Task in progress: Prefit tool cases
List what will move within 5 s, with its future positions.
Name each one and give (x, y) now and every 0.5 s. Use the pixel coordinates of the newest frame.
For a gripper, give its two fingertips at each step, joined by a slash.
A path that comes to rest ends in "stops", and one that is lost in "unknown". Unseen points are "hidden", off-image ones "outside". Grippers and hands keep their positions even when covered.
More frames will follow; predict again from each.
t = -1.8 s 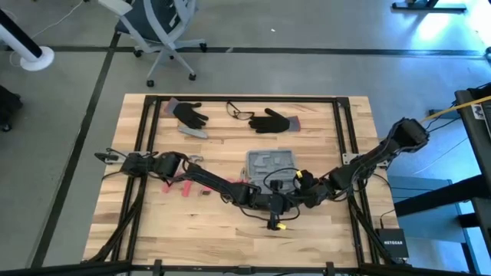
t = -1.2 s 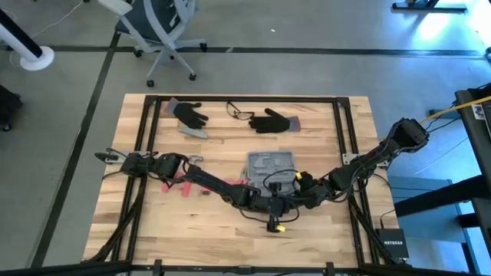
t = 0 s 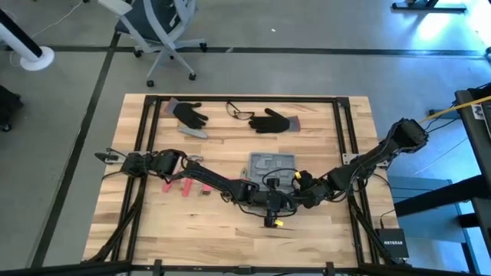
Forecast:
robot's left gripper: (287, 204)/(287, 204) (285, 203)/(285, 203) (286, 203)/(286, 203) (291, 201)/(291, 201) (288, 205)/(288, 205) (289, 203)/(289, 203) (291, 203)/(291, 203) (266, 195)/(266, 195) (247, 177)/(247, 177) (223, 173)/(223, 174) (236, 164)/(239, 168)
robot's right gripper: (292, 199)/(292, 199) (292, 192)/(292, 192) (299, 198)/(299, 198) (297, 197)/(297, 197) (294, 200)/(294, 200) (293, 199)/(293, 199) (290, 197)/(290, 197) (292, 191)/(293, 190) (283, 189)/(284, 188) (269, 175)/(271, 173) (284, 159)/(287, 157)

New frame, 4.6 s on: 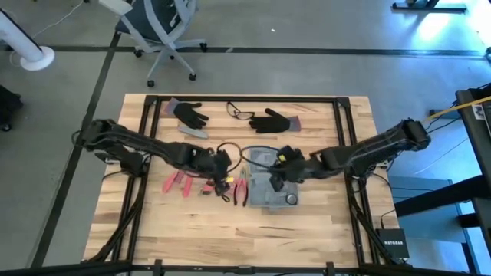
gray plastic tool case: (272, 178) (272, 178) (272, 178) (272, 178) (272, 178) (273, 177) (274, 181) (276, 189) (278, 192) stops
robot's left gripper: (228, 173)/(228, 174) (238, 166)/(242, 171) (243, 162)/(247, 167) (240, 168)/(245, 173) (237, 163)/(238, 164) (243, 158)/(243, 158) (249, 158)/(249, 158) (263, 150)/(263, 150) (255, 138)/(255, 138) (267, 190)/(267, 190) (264, 195)/(264, 195)
robot's right gripper: (269, 170)/(270, 168) (290, 158)/(293, 157) (300, 158)/(303, 157) (307, 165)/(307, 164) (300, 179)/(300, 179) (288, 176)/(288, 176) (290, 176)/(290, 176) (293, 197)/(293, 197) (297, 184)/(297, 184) (287, 171)/(287, 171) (290, 179)/(290, 179)

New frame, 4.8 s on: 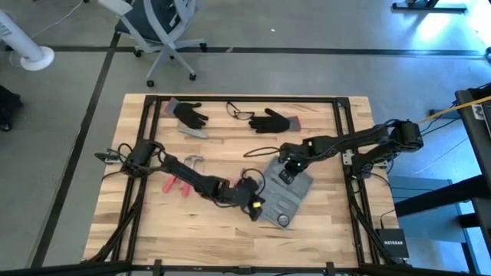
gray plastic tool case: (278, 192) (281, 195) (289, 191) (294, 187) (294, 187) (294, 187) (294, 187) (297, 188) stops
pink and black pliers: (239, 188) (238, 187) (238, 186) (238, 186) (238, 186) (238, 186) (238, 186) (241, 185) (245, 182) (263, 180) (288, 179)
robot's left gripper: (265, 201)/(265, 201) (262, 185)/(262, 185) (268, 171)/(268, 171) (276, 154)/(276, 154) (239, 180)/(239, 182) (241, 189)/(246, 194) (239, 190)/(246, 195) (245, 192)/(246, 193) (250, 189)/(251, 190) (272, 191)/(273, 192) (294, 183)/(294, 183)
robot's right gripper: (287, 173)/(287, 173) (297, 189)/(297, 189) (308, 186)/(308, 186) (307, 178)/(307, 178) (299, 172)/(299, 172) (298, 174)/(298, 174) (298, 176)/(298, 176) (297, 174)/(297, 174) (302, 165)/(302, 165) (317, 153)/(317, 153) (317, 149)/(317, 149)

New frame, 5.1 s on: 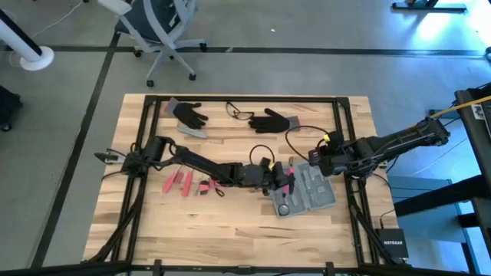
gray plastic tool case: (300, 189) (300, 189) (300, 189) (296, 189) (291, 190) (290, 190) (289, 189) (285, 191) stops
pink and black pliers: (289, 178) (291, 182) (288, 183) (288, 183) (275, 184) (273, 189) (271, 194) (269, 198) (275, 189) (277, 193) (276, 194)
robot's left gripper: (294, 182)/(295, 181) (294, 186)/(295, 186) (291, 189)/(292, 189) (291, 187)/(292, 187) (279, 190)/(280, 190) (278, 193)/(279, 193) (275, 201)/(276, 201) (273, 203)/(274, 203) (278, 195)/(279, 195) (281, 200)/(282, 199) (280, 196)/(284, 195)
robot's right gripper: (317, 149)/(317, 149) (318, 161)/(318, 161) (310, 188)/(310, 188) (305, 196)/(305, 196) (301, 193)/(301, 193) (303, 197)/(303, 197) (303, 204)/(303, 204) (290, 210)/(290, 210) (303, 192)/(303, 192) (317, 176)/(317, 176) (317, 176)/(317, 176)

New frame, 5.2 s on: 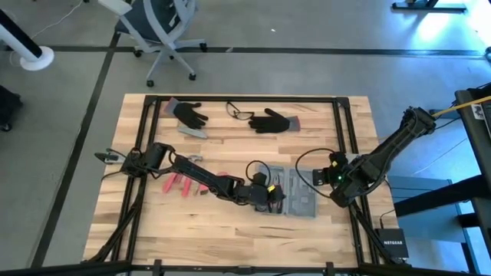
robot's left gripper: (281, 197)/(286, 196) (253, 166)/(253, 166) (208, 180)/(208, 180) (225, 173)/(225, 173) (225, 172)/(222, 179) (225, 172)/(221, 183) (228, 174)/(224, 185) (219, 173)/(217, 184) (229, 174)/(227, 185) (224, 169)/(223, 181) (226, 167)/(225, 178)
robot's right gripper: (317, 174)/(317, 174) (300, 182)/(300, 182) (268, 186)/(268, 186) (272, 168)/(272, 168) (280, 174)/(283, 168) (277, 181)/(283, 168) (276, 181)/(282, 168) (275, 178)/(281, 165) (275, 178)/(281, 165) (274, 176)/(280, 163) (273, 174)/(280, 162)

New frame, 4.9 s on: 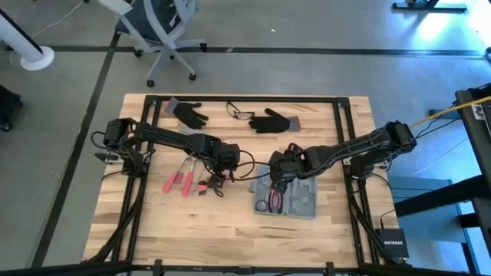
pink tape measure: (222, 176) (221, 177) (221, 180) (222, 183) (221, 185) (221, 184) (218, 178) (213, 173) stops
robot's left gripper: (226, 167)/(224, 178) (221, 170)/(220, 181) (222, 174)/(221, 185) (223, 177)/(221, 189) (220, 183)/(218, 193) (223, 182)/(220, 192) (219, 176)/(218, 187) (217, 167)/(215, 182) (218, 157)/(212, 172) (217, 162)/(209, 176) (214, 162)/(206, 176)

